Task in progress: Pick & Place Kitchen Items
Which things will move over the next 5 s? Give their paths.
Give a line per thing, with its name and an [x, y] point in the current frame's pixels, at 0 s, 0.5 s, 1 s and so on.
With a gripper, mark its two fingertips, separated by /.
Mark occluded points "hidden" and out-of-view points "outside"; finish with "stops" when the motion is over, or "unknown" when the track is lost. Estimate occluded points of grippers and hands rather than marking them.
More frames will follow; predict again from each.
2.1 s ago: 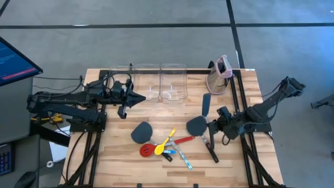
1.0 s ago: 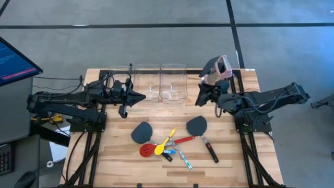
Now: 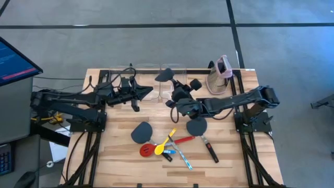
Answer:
narrow black spatula: [172, 81] [173, 81] [172, 81] [172, 81] [172, 81] [172, 81] [172, 81] [172, 81] [168, 78] [156, 71] [145, 67]
robot's left gripper: [153, 88]/[153, 88] [154, 85]/[154, 86] [156, 82]/[158, 86] [159, 79]/[162, 86] [166, 73]/[169, 80] [168, 74]/[171, 79] [171, 77]/[171, 77] [171, 78]/[171, 78] [169, 75]/[169, 75] [154, 65]/[154, 66] [144, 60]/[144, 60]
robot's right gripper: [175, 82]/[177, 81] [177, 80]/[179, 79] [175, 81]/[177, 80] [175, 82]/[177, 81] [175, 82]/[177, 81] [175, 82]/[177, 80] [175, 82]/[177, 80] [174, 83]/[177, 80] [177, 88]/[183, 82] [200, 83]/[201, 82] [205, 93]/[205, 92]

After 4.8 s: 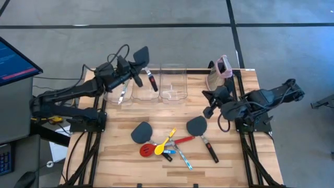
narrow black spatula: [145, 66] [145, 70] [145, 73] [146, 77] [146, 78] stops
robot's left gripper: [145, 61]/[145, 61] [144, 60]/[144, 60] [150, 68]/[150, 68] [144, 74]/[144, 74] [143, 72]/[145, 72] [140, 59]/[143, 60] [132, 59]/[132, 59] [139, 73]/[139, 73] [144, 81]/[144, 81] [147, 83]/[147, 83] [147, 84]/[147, 84]
robot's right gripper: [203, 92]/[203, 92] [204, 93]/[204, 93] [203, 94]/[203, 94] [203, 94]/[203, 94] [203, 94]/[203, 94] [203, 93]/[203, 93] [204, 92]/[204, 92] [204, 100]/[204, 100] [209, 114]/[209, 114] [208, 128]/[208, 128] [207, 134]/[208, 132]

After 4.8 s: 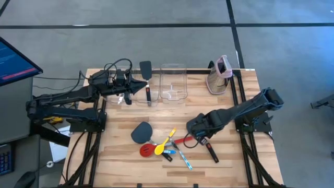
wide black spatula: [201, 135] [201, 135] [201, 135] [201, 135] [201, 135] [200, 135] [200, 133] [204, 119] [206, 100] [200, 89] [190, 84]
robot's left gripper: [147, 84]/[147, 84] [147, 84]/[147, 84] [147, 84]/[147, 84] [147, 84]/[147, 84] [147, 84]/[147, 84] [147, 85]/[147, 85] [147, 85]/[147, 85] [147, 85]/[147, 85] [147, 82]/[147, 83] [154, 80]/[154, 80] [157, 76]/[157, 79]
robot's right gripper: [208, 132]/[209, 130] [209, 137]/[210, 136] [214, 141]/[215, 140] [210, 149]/[215, 143] [206, 148]/[210, 144] [207, 149]/[210, 145] [208, 148]/[211, 145] [208, 132]/[211, 129] [210, 112]/[213, 110] [200, 91]/[203, 89] [188, 90]/[192, 87]

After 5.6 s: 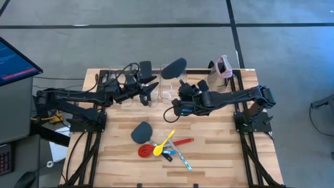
wide black spatula: [178, 77] [178, 77] [178, 77] [175, 75] [167, 69] [159, 64] [150, 67] [144, 70] [144, 74] [145, 77] [146, 77]
robot's left gripper: [157, 77]/[158, 82] [165, 76]/[167, 82] [172, 74]/[174, 79] [172, 74]/[172, 74] [171, 73]/[171, 73] [156, 59]/[156, 59] [145, 58]/[145, 58] [143, 63]/[143, 63] [141, 67]/[141, 67] [147, 71]/[147, 71] [144, 68]/[146, 70]
robot's right gripper: [182, 87]/[186, 84] [182, 87]/[186, 84] [182, 87]/[186, 85] [182, 87]/[186, 85] [178, 97]/[186, 89] [188, 95]/[195, 86] [198, 90]/[198, 89] [210, 83]/[210, 83] [208, 85]/[208, 84] stops

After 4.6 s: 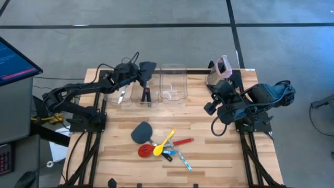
robot's left gripper: [146, 70]/[146, 70] [143, 65]/[146, 67] [132, 54]/[135, 57] [132, 66]/[132, 67] [141, 84]/[141, 84] [141, 96]/[141, 96] [141, 97]/[141, 97] [141, 101]/[141, 101] stops
robot's right gripper: [207, 85]/[207, 85] [207, 85]/[207, 85] [207, 85]/[207, 85] [207, 85]/[207, 85] [206, 90]/[206, 90] [199, 107]/[199, 107] [199, 105]/[199, 105] [194, 109]/[194, 109] [192, 129]/[192, 129] [184, 137]/[184, 137] [181, 145]/[181, 145]

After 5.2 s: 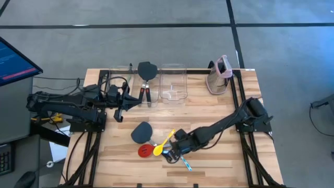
knife with blue patterned handle: [180, 155] [180, 155] [180, 155] [180, 154] [180, 154] [181, 153] [182, 153] [180, 138] [177, 113] [177, 94] [177, 91]
robot's left gripper: [142, 102]/[142, 102] [142, 102]/[142, 103] [142, 102]/[142, 103] [142, 103]/[142, 103] [142, 103]/[142, 103] [143, 103]/[143, 104] [143, 103]/[143, 104] [143, 103]/[143, 103] [143, 103]/[142, 103] [145, 93]/[145, 94] [155, 87]/[156, 91]
robot's right gripper: [179, 149]/[179, 149] [183, 153]/[183, 153] [181, 153]/[184, 151] [180, 154]/[185, 150] [179, 157]/[183, 154] [181, 155]/[182, 154] [181, 156]/[181, 155] [181, 143]/[181, 142] [176, 114]/[176, 114] [176, 91]/[177, 90] [175, 89]/[176, 88]

